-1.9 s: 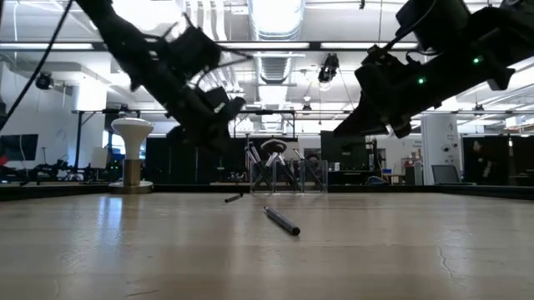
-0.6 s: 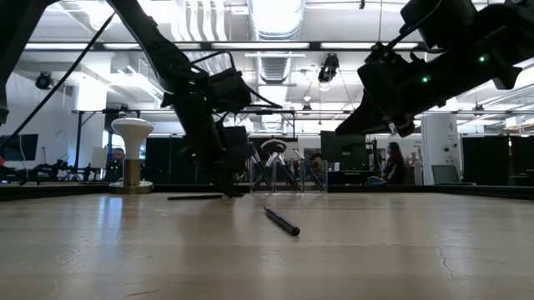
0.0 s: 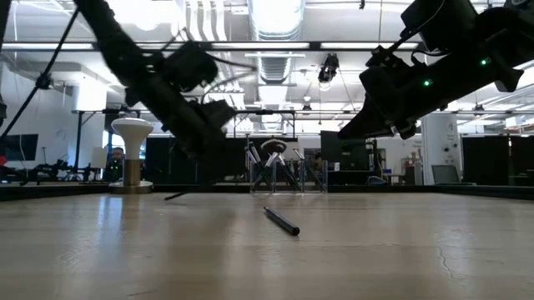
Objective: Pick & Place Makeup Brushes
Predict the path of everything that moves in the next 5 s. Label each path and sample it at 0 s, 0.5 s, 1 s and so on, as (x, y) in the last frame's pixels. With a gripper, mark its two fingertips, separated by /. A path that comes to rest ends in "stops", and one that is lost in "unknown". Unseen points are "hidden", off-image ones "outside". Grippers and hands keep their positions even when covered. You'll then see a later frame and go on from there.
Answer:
slim black makeup brush: (195, 188) (227, 138) (244, 109) (252, 108) (270, 112) (288, 115) (298, 133) (291, 162) (292, 171) stops
robot's left gripper: (232, 174)/(232, 174) (248, 115)/(248, 115) (255, 86)/(255, 86) (255, 78)/(255, 78) (255, 74)/(255, 74) (230, 74)/(230, 69) (214, 81)/(214, 77) (214, 83)/(214, 80) (214, 84)/(214, 81) (208, 97)/(208, 94) (203, 86)/(203, 86)
robot's right gripper: (339, 138)/(339, 138) (307, 133)/(308, 135) (257, 100)/(263, 111) (246, 91)/(252, 99) (244, 90)/(245, 91) (271, 95)/(271, 96) (292, 113)/(292, 113) (282, 142)/(282, 142) (281, 142)/(286, 142) (286, 131)/(287, 131) (273, 143)/(273, 143)

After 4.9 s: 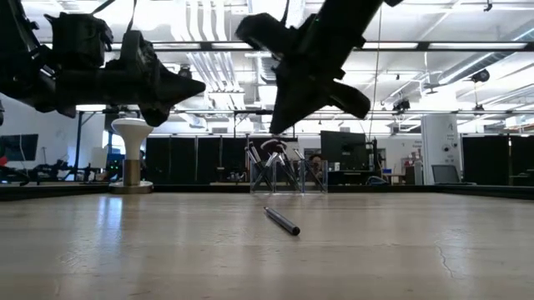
black makeup brush with silver ferrule: (281, 221) (281, 221) (281, 221) (279, 221) (290, 218) (301, 174) (312, 130) (319, 95) (313, 105) (300, 125) (276, 126)
robot's left gripper: (203, 86)/(203, 86) (197, 94)/(197, 94) (192, 96)/(192, 96) (192, 96)/(192, 96) (192, 94)/(192, 94) (191, 80)/(191, 80) (190, 75)/(190, 75) (194, 73)/(194, 73) (199, 69)/(199, 69) (206, 69)/(206, 69) (208, 74)/(208, 74)
robot's right gripper: (276, 132)/(276, 132) (246, 173)/(256, 175) (258, 202)/(272, 202) (267, 211)/(275, 211) (258, 206)/(258, 206) (256, 115)/(256, 115) (304, 85)/(305, 86) (300, 66)/(300, 66) (306, 79)/(306, 79) (299, 109)/(299, 109) (271, 102)/(271, 102)

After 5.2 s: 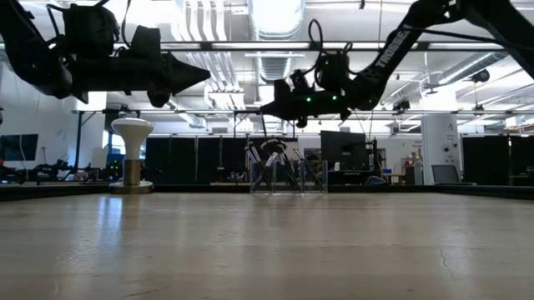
black makeup brush with silver ferrule: (265, 132) (266, 139) (266, 144) (263, 166) (262, 170) stops
robot's left gripper: (208, 75)/(208, 75) (208, 75)/(208, 75) (209, 74)/(209, 74) (209, 75)/(209, 75) (207, 78)/(207, 78) (206, 101)/(206, 101) (197, 94)/(197, 94) (179, 89)/(179, 89) (166, 85)/(166, 85) (157, 89)/(157, 89) (141, 88)/(141, 88)
robot's right gripper: (261, 108)/(261, 108) (260, 116)/(260, 116) (260, 122)/(260, 122) (259, 126)/(262, 127) (280, 112)/(280, 112) (330, 104)/(330, 104) (382, 79)/(382, 79) (400, 72)/(400, 72) (408, 73)/(408, 73) (408, 73)/(408, 73) (409, 77)/(409, 77)

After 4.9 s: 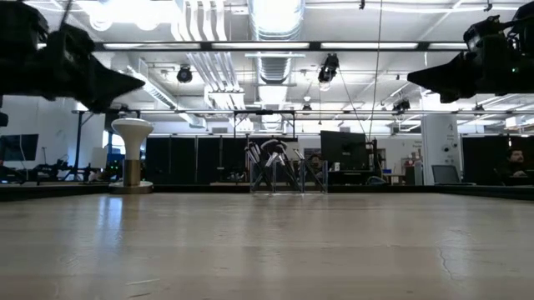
robot's left gripper: (142, 82)/(142, 82) (141, 92)/(141, 92) (142, 97)/(142, 97) stops
robot's right gripper: (408, 78)/(408, 78) (408, 89)/(408, 89) (405, 102)/(405, 102) (404, 112)/(404, 112) stops

